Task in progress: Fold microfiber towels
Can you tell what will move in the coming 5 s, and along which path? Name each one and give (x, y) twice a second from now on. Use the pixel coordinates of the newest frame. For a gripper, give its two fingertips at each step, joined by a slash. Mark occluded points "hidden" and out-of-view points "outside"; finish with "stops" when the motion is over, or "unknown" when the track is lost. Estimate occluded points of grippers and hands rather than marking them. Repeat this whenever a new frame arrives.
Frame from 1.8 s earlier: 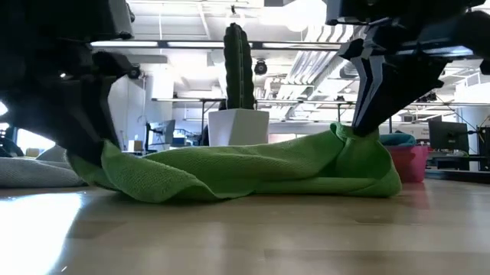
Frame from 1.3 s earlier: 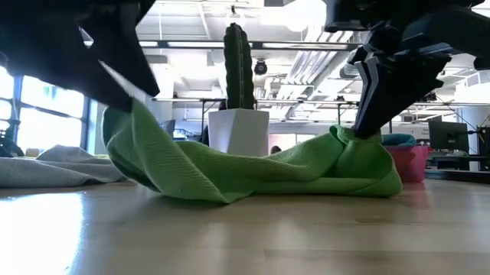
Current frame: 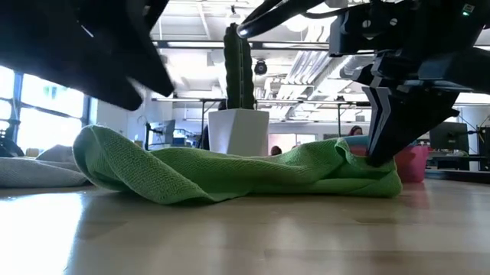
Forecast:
green microfiber towel: (236, 170) (240, 172) (227, 155) (225, 111) (216, 91) (236, 99) (250, 121) (221, 161) (213, 183) (214, 199) (220, 209)
robot's left gripper: (162, 91)/(132, 103) (178, 169)/(161, 192) (153, 119)/(152, 120) outside outside outside (198, 38)/(198, 38) (133, 59)/(133, 59) outside outside outside
robot's right gripper: (370, 164)/(370, 164) (369, 164)/(369, 164) (374, 159)/(374, 159) (393, 48)/(393, 48) outside (325, 8)/(325, 8) (347, 42)/(347, 42) (423, 120)/(423, 120) (481, 142)/(481, 142) (465, 140)/(465, 140) (454, 138)/(454, 138)

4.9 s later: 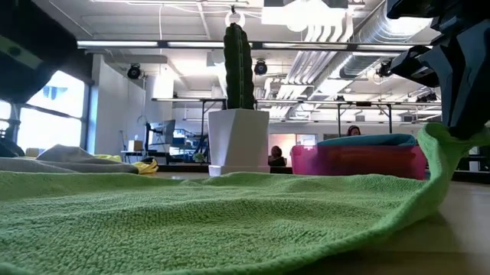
green microfiber towel: (214, 212) (245, 197) (275, 182) (285, 176) (282, 176) (278, 176) (274, 176) (273, 176) (273, 176) (258, 170) (251, 167)
robot's left gripper: outside (36, 204)/outside (146, 169)/(137, 186) (173, 126)/(161, 138) (73, 131)/(27, 143) (98, 158)/(69, 187) (44, 160)/(16, 184) (34, 130)/outside (68, 152)/(30, 179) (81, 141)/(58, 167) (33, 110)/(14, 132)
robot's right gripper: (456, 138)/(456, 138) (432, 125)/(432, 125) (432, 125)/(432, 125) (430, 129)/(430, 129) (417, 128)/(417, 128) (401, 129)/(401, 129) (399, 131)/(399, 131) (391, 131)/(391, 131) stops

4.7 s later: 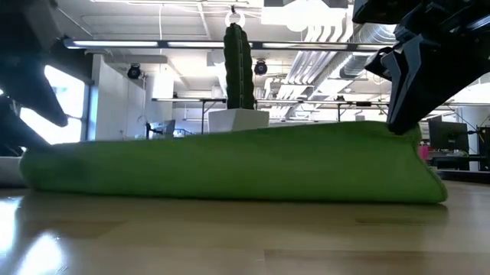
green microfiber towel: (249, 166) (253, 168) (260, 162) (260, 163) (256, 176) (247, 128) (252, 111) (259, 95) (269, 106) (261, 160) (251, 184)
robot's left gripper: (64, 122)/(49, 144) (18, 92)/outside (8, 132)/outside (8, 162)/outside outside (33, 46)/(33, 46) outside outside (156, 16)/(156, 16) (58, 57)/(58, 57) (24, 100)/(24, 100)
robot's right gripper: (392, 132)/(392, 132) (392, 132)/(392, 132) (404, 118)/(404, 118) (404, 118)/(404, 118) (422, 143)/(422, 143) (447, 70)/(447, 70) outside (356, 13)/(356, 13) (380, 34)/(380, 34) outside outside

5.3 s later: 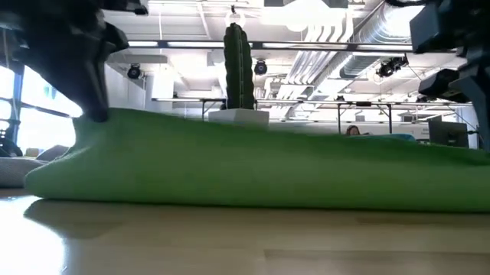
green microfiber towel: (259, 168) (271, 172) (276, 176) (277, 182) (277, 183) (263, 187) (240, 195) (226, 203) (227, 203) (230, 202) (233, 201)
robot's left gripper: (101, 116)/(101, 116) (139, 138)/(139, 138) (158, 148)/(158, 148) (159, 156)/(159, 159) (160, 146)/(154, 155) (139, 185)/(131, 191) (63, 212)/(41, 214) outside outside (33, 211)/(5, 214) (45, 209)/(19, 212)
robot's right gripper: outside (420, 159)/(420, 159) (389, 164)/(389, 164) (393, 166)/(387, 160) (401, 153)/(395, 149) (431, 149)/(425, 144) (451, 134)/(453, 136) (422, 158)/(427, 156) (391, 121)/(398, 131) (383, 144)/(396, 165) (389, 181)/(403, 198)

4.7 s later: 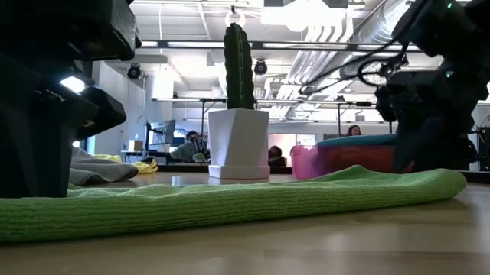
green microfiber towel: (233, 201) (233, 201) (234, 201) (243, 199) (390, 176) (378, 173) (366, 171) (354, 168) (348, 182) (345, 191) (345, 191)
robot's left gripper: (44, 209)/(18, 212) (46, 208)/(21, 211) (49, 207)/(24, 210) (80, 177)/(61, 178) (38, 166)/(9, 167) (29, 169)/outside (21, 164)/outside outside outside outside outside
robot's right gripper: (394, 169)/(408, 185) (384, 174)/(397, 193) (391, 188)/(397, 196) (413, 196)/(413, 196) (459, 123)/(459, 123) (430, 121)/(430, 121) (361, 113)/(361, 113) (318, 129)/(319, 129) (249, 77)/(267, 97) (298, 88)/(291, 96) (312, 157)/(301, 146)

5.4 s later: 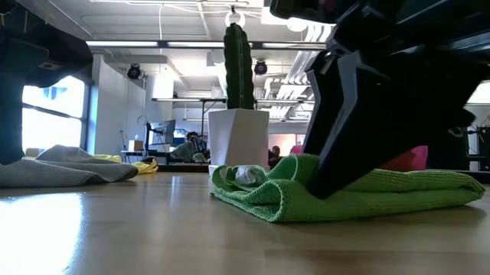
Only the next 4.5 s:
green microfiber towel: (345, 191) (344, 193) (343, 195) (340, 189) (328, 180) (319, 196) (320, 206) (316, 210) (309, 210) (306, 207)
robot's left gripper: outside outside outside outside outside (14, 152)/outside (16, 144)/outside (39, 132)/(6, 132) (96, 130)/(80, 131) (116, 122)/(104, 124)
robot's right gripper: (310, 191)/(300, 174) (336, 204)/(333, 201) (353, 208)/(337, 199) (334, 179)/(329, 177) (277, 113)/(277, 113) (269, 112)/(264, 123) (230, 183)/(230, 172) outside/(217, 234) (220, 272)/(221, 266) (196, 250)/(197, 250)

